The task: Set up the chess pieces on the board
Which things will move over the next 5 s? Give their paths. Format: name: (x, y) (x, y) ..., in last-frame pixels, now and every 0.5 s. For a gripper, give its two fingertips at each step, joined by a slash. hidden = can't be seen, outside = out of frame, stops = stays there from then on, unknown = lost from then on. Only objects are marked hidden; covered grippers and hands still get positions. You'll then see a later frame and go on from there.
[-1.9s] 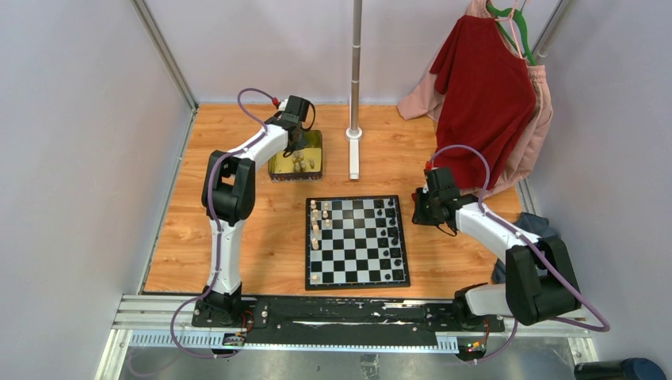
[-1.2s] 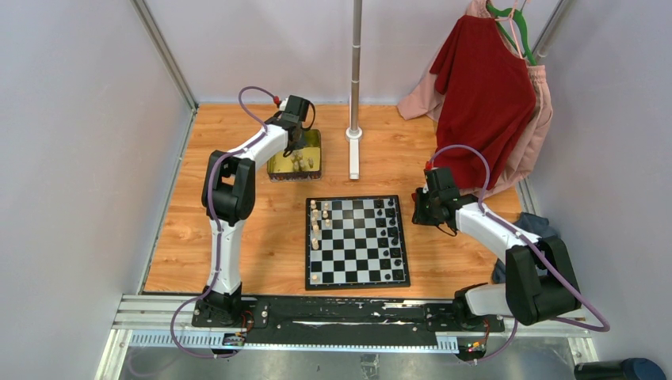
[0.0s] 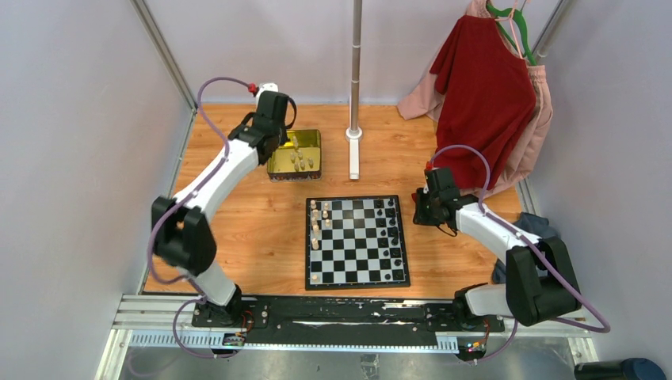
robot's left gripper: (275, 136)/(277, 136) (291, 207)/(294, 207) (298, 244)/(300, 245) (308, 269)/(310, 271) (318, 264)/(320, 265) (313, 263)/(315, 264) stops

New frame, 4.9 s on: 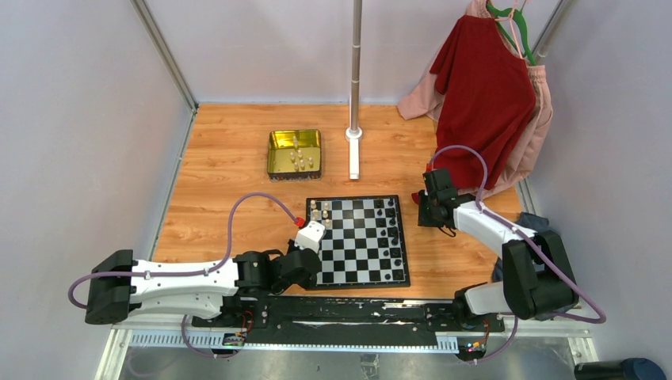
robot's left gripper: (313, 260)/(315, 261) (315, 261)/(317, 262) (314, 260)/(319, 263) (309, 259)/(318, 263) (310, 246)/(329, 256) (307, 192)/(333, 199) (290, 149)/(311, 147) (285, 156)/(297, 153) (289, 148)/(297, 145) (287, 150)/(294, 147) (290, 152)/(294, 151)

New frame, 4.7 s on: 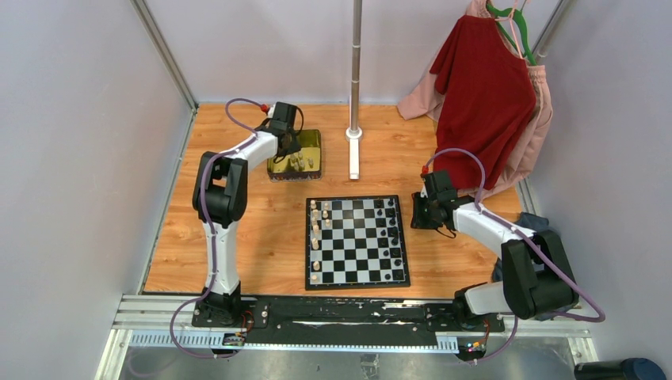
robot's left gripper: (288, 152)/(294, 149) (290, 152)/(293, 151) (290, 152)/(292, 151) (288, 149)/(290, 148) (285, 143)/(287, 142) (299, 166)/(301, 166) (313, 203)/(315, 204) (332, 227)/(335, 229) stops

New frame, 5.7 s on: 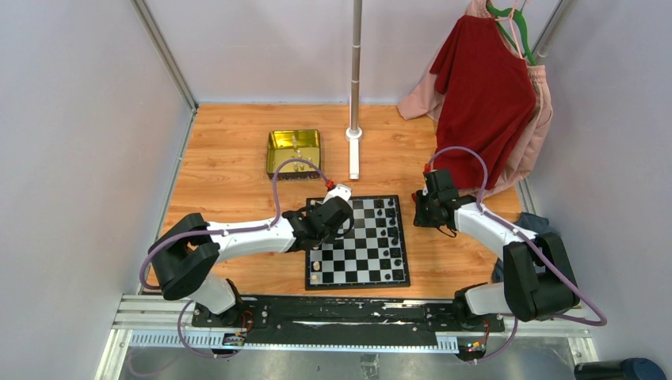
robot's left gripper: (328, 228)/(331, 229) (325, 227)/(333, 230) (326, 215)/(334, 218) (311, 155)/(329, 156) (291, 144)/(306, 141) (294, 147)/(308, 143) (293, 148)/(306, 144) (295, 150)/(305, 148) (299, 151)/(301, 150) (298, 150)/(300, 150) (290, 133)/(293, 133)

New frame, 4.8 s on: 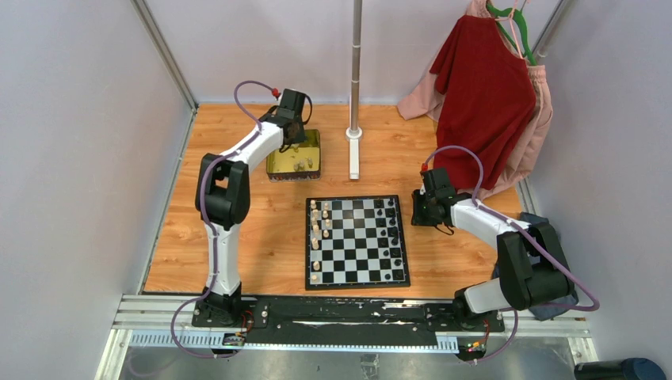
robot's left gripper: (295, 140)/(297, 139) (299, 149)/(302, 149) (318, 219)/(321, 220) (331, 252)/(334, 254) (331, 252)/(334, 254) (328, 243)/(331, 244) stops

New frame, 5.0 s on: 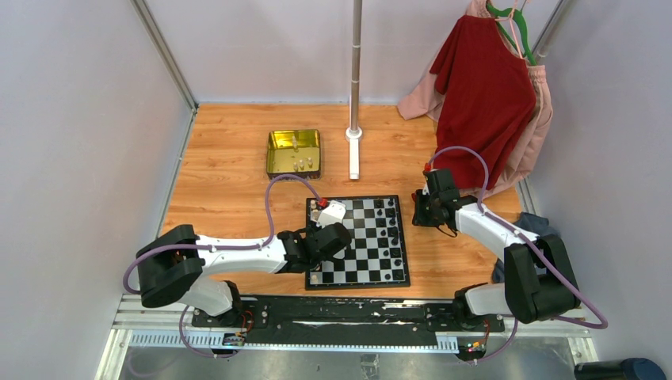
robot's left gripper: (326, 241)/(329, 242) (326, 240)/(329, 241) (326, 239)/(330, 241) (322, 239)/(330, 242) (327, 233)/(334, 235) (325, 180)/(337, 182) (305, 141)/(318, 140) (303, 153)/(313, 152) (307, 153)/(315, 152) (307, 156)/(315, 156) (309, 159)/(312, 159)

